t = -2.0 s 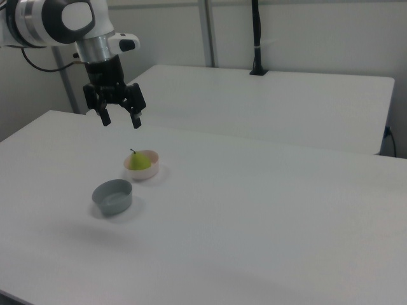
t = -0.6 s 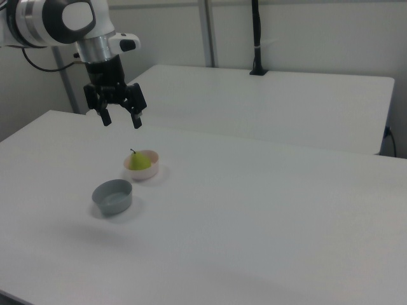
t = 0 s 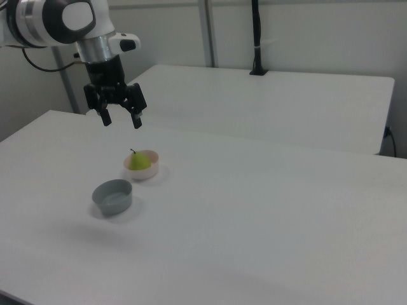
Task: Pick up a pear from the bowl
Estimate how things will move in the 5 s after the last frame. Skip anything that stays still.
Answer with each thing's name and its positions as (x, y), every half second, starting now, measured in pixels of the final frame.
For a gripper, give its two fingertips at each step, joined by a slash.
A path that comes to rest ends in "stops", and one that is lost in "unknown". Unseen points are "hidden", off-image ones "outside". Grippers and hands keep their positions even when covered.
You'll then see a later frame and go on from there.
gripper: (139, 127)/(111, 125) (139, 127)/(111, 125) (148, 127)/(121, 125) (149, 138)/(123, 136) (149, 150)/(125, 148) (151, 151)/(127, 149) (147, 154)/(124, 152) (151, 160)/(128, 158) (151, 163)/(131, 162) stops

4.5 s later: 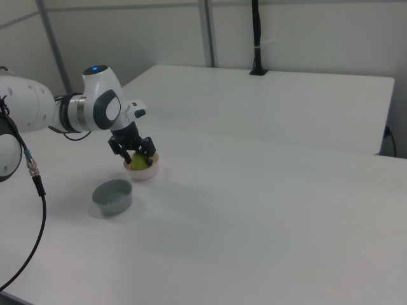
green pear: (140, 163) (140, 161) (140, 158) (140, 150) (149, 141) (186, 145) (203, 156) (214, 168) (221, 175) stops
gripper: (150, 164)/(131, 163) (149, 163)/(132, 163) (149, 161)/(132, 160) (147, 152)/(130, 152) (152, 139)/(134, 138) (196, 143)/(177, 144) (224, 161)/(204, 161) (229, 174)/(209, 174) (234, 163)/(209, 164) (210, 136)/(184, 137) (156, 124)/(129, 123)

